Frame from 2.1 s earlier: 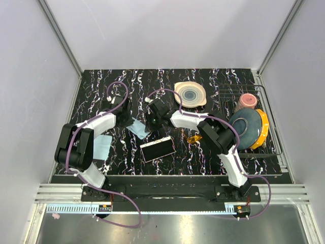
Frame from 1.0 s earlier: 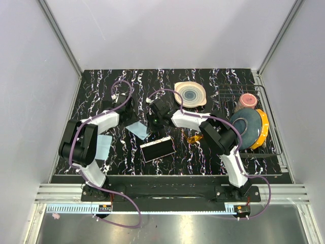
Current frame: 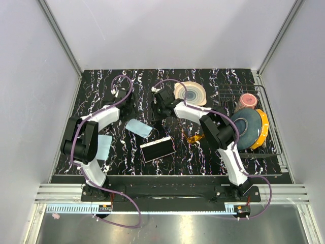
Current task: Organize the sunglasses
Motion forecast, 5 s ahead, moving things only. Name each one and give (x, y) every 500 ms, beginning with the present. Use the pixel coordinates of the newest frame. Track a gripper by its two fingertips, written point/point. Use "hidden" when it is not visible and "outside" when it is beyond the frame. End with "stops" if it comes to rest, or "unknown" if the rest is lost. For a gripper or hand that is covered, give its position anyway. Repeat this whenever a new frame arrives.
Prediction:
left gripper: (132, 116)/(136, 113) (126, 121)/(131, 117) (124, 123)/(130, 117) (124, 122)/(129, 117) (123, 122)/(129, 116) (126, 125)/(131, 119) (128, 126)/(133, 120) (129, 126)/(134, 121) stops
right gripper: (153, 120)/(158, 120) (150, 128)/(155, 128) (150, 128)/(155, 128) (150, 127)/(154, 127) (153, 122)/(157, 122) (154, 120)/(158, 120) (153, 120)/(158, 120) (153, 122)/(157, 122) stops

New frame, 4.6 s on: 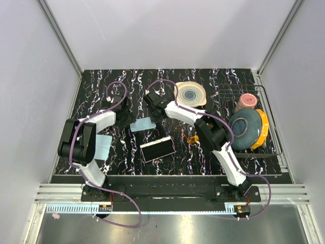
folded light blue cloth: (143, 124) (143, 124) (144, 124) (144, 124) (144, 124) (144, 124) (149, 129) (154, 134) (158, 139) (159, 144) (158, 145)
left gripper: (131, 126)/(136, 121) (131, 127)/(136, 122) (132, 126)/(136, 122) (133, 125)/(135, 123) (133, 125)/(135, 123) (134, 125)/(136, 123) (138, 130)/(140, 128) (142, 135)/(144, 133) (146, 140)/(148, 138) (149, 146)/(151, 144) (150, 147)/(152, 145)
right gripper: (152, 123)/(155, 123) (152, 123)/(155, 123) (152, 123)/(155, 123) (151, 123)/(155, 122) (151, 122)/(154, 122) (151, 122)/(154, 122) (156, 127)/(159, 126) (161, 132)/(164, 131) (166, 136)/(168, 135) (168, 141)/(170, 140) (168, 142)/(170, 141)

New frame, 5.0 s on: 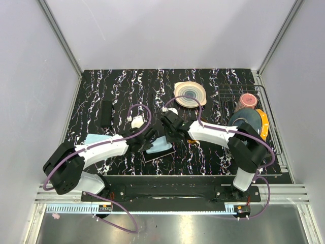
left gripper: (150, 147)/(152, 145) (151, 147)/(153, 145) (152, 148)/(154, 146) (152, 149)/(154, 147) stops

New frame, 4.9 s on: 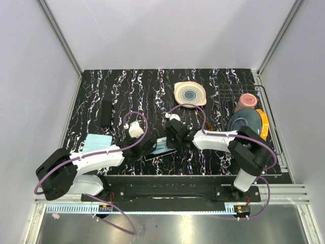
left gripper: (151, 151)/(153, 149) (150, 152)/(153, 149) (152, 152)/(154, 150) (153, 152)/(155, 150) (151, 152)/(154, 149) (138, 138)/(141, 134) (126, 147)/(130, 143) (127, 151)/(131, 147) (129, 153)/(133, 148) (131, 154)/(135, 149) (133, 155)/(137, 150)
right gripper: (168, 148)/(171, 147) (167, 147)/(171, 146) (166, 147)/(170, 146) (167, 147)/(171, 146) (170, 146)/(174, 145) (159, 138)/(164, 137) (146, 158)/(151, 154) (149, 158)/(153, 155) (152, 158)/(156, 154) stops

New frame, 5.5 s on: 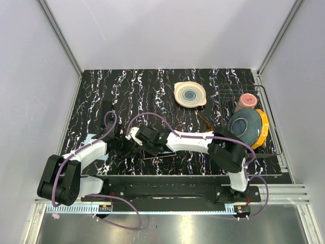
left gripper: (136, 156)/(140, 151) (136, 155)/(140, 151) (137, 155)/(141, 151) (137, 154)/(141, 150) (138, 153)/(142, 148) (138, 152)/(142, 148) (134, 146)/(138, 143) (141, 144)/(145, 140) (146, 144)/(150, 140) (149, 144)/(153, 141) (148, 141)/(153, 138)
right gripper: (154, 155)/(157, 152) (153, 154)/(157, 151) (152, 151)/(156, 149) (151, 149)/(156, 148) (152, 150)/(157, 149) (151, 151)/(155, 150) (156, 148)/(160, 147) (164, 149)/(168, 147) (167, 150)/(171, 148) (168, 151)/(173, 149) (169, 153)/(174, 150)

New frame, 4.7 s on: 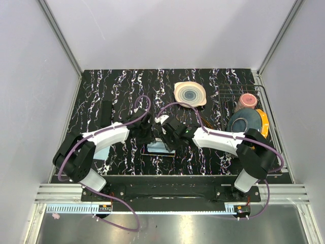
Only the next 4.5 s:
left gripper: (150, 144)/(154, 141) (146, 139)/(151, 136) (142, 137)/(146, 133) (140, 137)/(144, 133) (139, 137)/(143, 133) (139, 139)/(143, 135) (139, 141)/(143, 137) stops

